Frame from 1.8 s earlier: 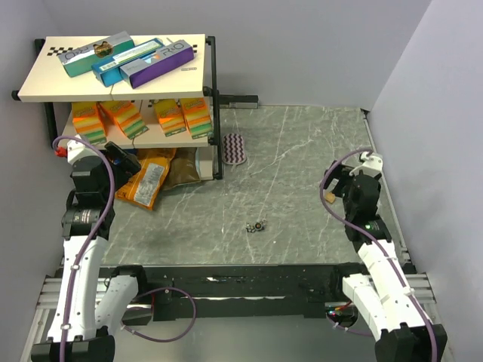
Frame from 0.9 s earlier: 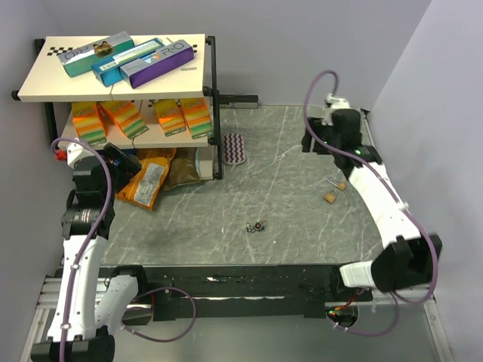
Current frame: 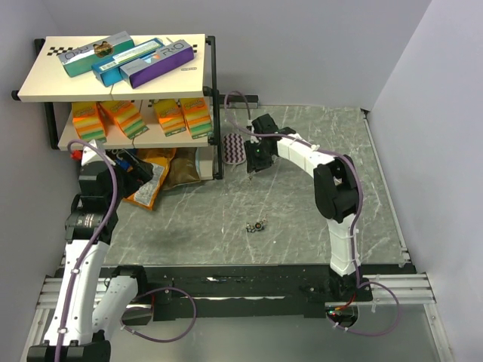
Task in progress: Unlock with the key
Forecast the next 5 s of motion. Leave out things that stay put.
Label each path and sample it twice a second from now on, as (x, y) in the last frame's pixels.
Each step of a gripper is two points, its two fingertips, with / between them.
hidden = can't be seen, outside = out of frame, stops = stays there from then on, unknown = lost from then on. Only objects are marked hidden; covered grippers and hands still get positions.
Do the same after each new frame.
small silver key: (251, 177) (251, 179) (251, 179) (251, 169) (252, 159) (265, 157) (274, 159) stops
robot's left gripper: (129, 180)/(150, 165) (135, 180)/(158, 167) (135, 178)/(158, 166) (133, 176)/(158, 165) (181, 157)/(204, 159) (229, 154)/(247, 161) (255, 158)/(269, 163) (267, 164)/(277, 169) (269, 166)/(278, 171) (271, 164)/(280, 170) (274, 166)/(275, 167)
robot's right gripper: (248, 173)/(255, 172) (249, 177)/(253, 176) (249, 174)/(251, 174) (251, 173)/(251, 173) (252, 155)/(252, 155) (266, 153)/(266, 153) (275, 153)/(275, 153) (274, 156)/(274, 156) stops

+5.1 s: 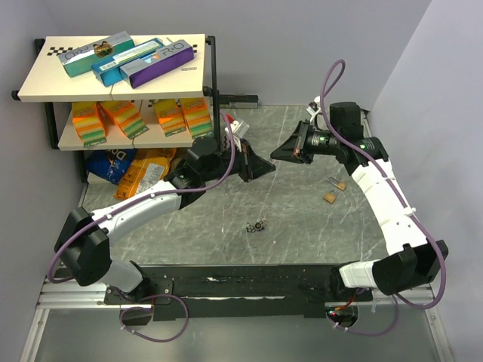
small silver key: (271, 161) (270, 182) (267, 200) (265, 207) (264, 208) (266, 198) (267, 182) (268, 167) (269, 159) (267, 163) (265, 171)
robot's left gripper: (275, 167)/(275, 167) (272, 178)/(272, 178) (266, 200)/(266, 200) (265, 205)/(265, 205) (265, 206)/(265, 206) (257, 190)/(265, 198) (256, 165)/(265, 170) (262, 162)/(266, 163) (265, 161)/(268, 162) (267, 161)/(267, 161) (260, 174)/(260, 174)
robot's right gripper: (272, 155)/(272, 155) (271, 159)/(275, 161) (265, 176)/(267, 175) (261, 193)/(263, 192) (262, 196)/(262, 196) (266, 193)/(266, 193) (270, 162)/(270, 162) (272, 153)/(272, 153) (272, 153)/(272, 153) (271, 155)/(271, 155) (273, 165)/(277, 163)

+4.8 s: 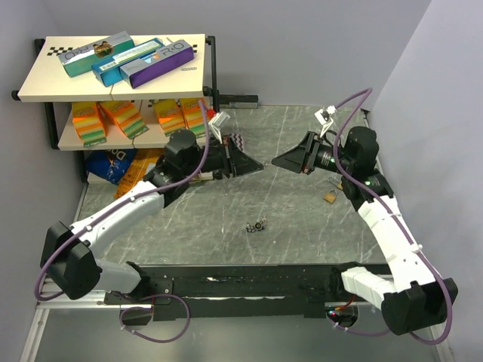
small silver key: (266, 164) (263, 179) (260, 194) (261, 197) (263, 189) (265, 178) (266, 167) (267, 159) (261, 156) (259, 168) (260, 174)
robot's left gripper: (263, 166)/(263, 166) (258, 189)/(258, 189) (256, 195)/(256, 195) (257, 195)/(257, 195) (255, 170)/(261, 176) (255, 152)/(260, 151) (262, 149)/(264, 147) (267, 151)/(267, 150) (263, 150)/(263, 150) (261, 161)/(261, 161) (262, 167)/(262, 167)
robot's right gripper: (272, 160)/(275, 159) (268, 182)/(270, 181) (260, 193)/(260, 192) (259, 192)/(259, 192) (263, 186)/(263, 186) (268, 161)/(268, 161) (269, 156)/(269, 156) (269, 155)/(269, 155) (271, 161)/(274, 160) (265, 171)/(266, 170) (259, 175)/(260, 174)

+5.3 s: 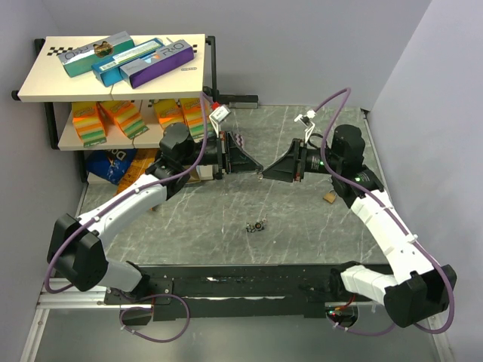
small silver key: (260, 175) (260, 176) (260, 174) (259, 173) (263, 171) (289, 158) (330, 146) (329, 162) (306, 175) (297, 180) (293, 182)
robot's left gripper: (262, 167)/(262, 167) (261, 168)/(261, 168) (261, 168)/(261, 168) (262, 169)/(262, 169) (262, 168)/(263, 170) (276, 153)/(287, 156) (293, 183)/(313, 185) (292, 197)/(313, 203) (268, 156)/(283, 156) (283, 173)/(287, 174) (294, 175)/(296, 175)
robot's right gripper: (261, 174)/(263, 172) (264, 174)/(264, 173) (261, 176)/(261, 175) (259, 176)/(259, 176) (258, 175)/(258, 175) (291, 163)/(291, 163) (333, 147)/(333, 147) (331, 165)/(331, 165) (307, 175)/(307, 175) (299, 181)/(299, 181) (293, 181)/(293, 181)

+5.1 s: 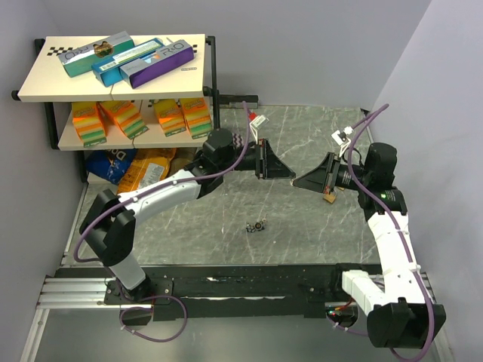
small silver key: (292, 182) (284, 177) (266, 174) (254, 176) (248, 176) (245, 175) (244, 175) (243, 174) (247, 174) (256, 177) (259, 178)
brass padlock: (330, 197) (330, 197) (330, 197) (330, 197) (331, 196) (318, 193) (292, 190) (274, 187) stops
robot's left gripper: (295, 175)/(295, 175) (284, 170)/(284, 170) (259, 162)/(259, 162) (254, 169)/(254, 169) (247, 168)/(247, 168) (246, 168)/(246, 168) (246, 168)/(246, 168) (244, 169)/(244, 169) (245, 169)/(245, 169) (258, 170)/(258, 170) (260, 172)/(260, 172)
robot's right gripper: (293, 181)/(293, 181) (297, 175)/(304, 177) (322, 184)/(340, 194) (325, 199)/(342, 208) (327, 195)/(342, 203) (326, 196)/(334, 199) (281, 190)/(289, 190) (263, 190)/(279, 190) (271, 183)/(285, 184) (258, 181)/(261, 180) (258, 183)/(260, 182)

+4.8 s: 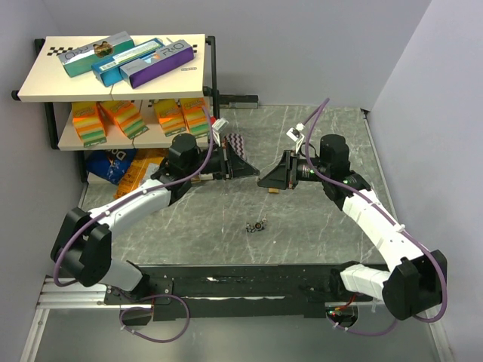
small silver key: (258, 178) (261, 179) (270, 174) (287, 173) (303, 177) (302, 180) (301, 182) (298, 187) (290, 189) (279, 187) (275, 184)
brass padlock: (274, 187) (274, 187) (274, 187) (274, 187) (274, 187) (274, 187) hidden (259, 180) (263, 179) (270, 178) (272, 178)
robot's left gripper: (259, 172)/(259, 172) (262, 174)/(262, 174) (263, 174)/(263, 174) (261, 156)/(276, 150) (259, 184)/(274, 184) (264, 187)/(280, 189) (265, 188)/(276, 192) (264, 188)/(272, 189) (269, 173)/(276, 168) (270, 179)/(276, 174) (271, 180)/(277, 175)
robot's right gripper: (258, 182)/(260, 182) (259, 183)/(260, 183) (260, 181)/(260, 181) (290, 174)/(290, 174) (304, 181)/(304, 181) (301, 185)/(301, 185) (301, 186)/(301, 186) (300, 190)/(300, 190) (287, 198)/(287, 198) (278, 193)/(278, 193) (275, 188)/(275, 188)

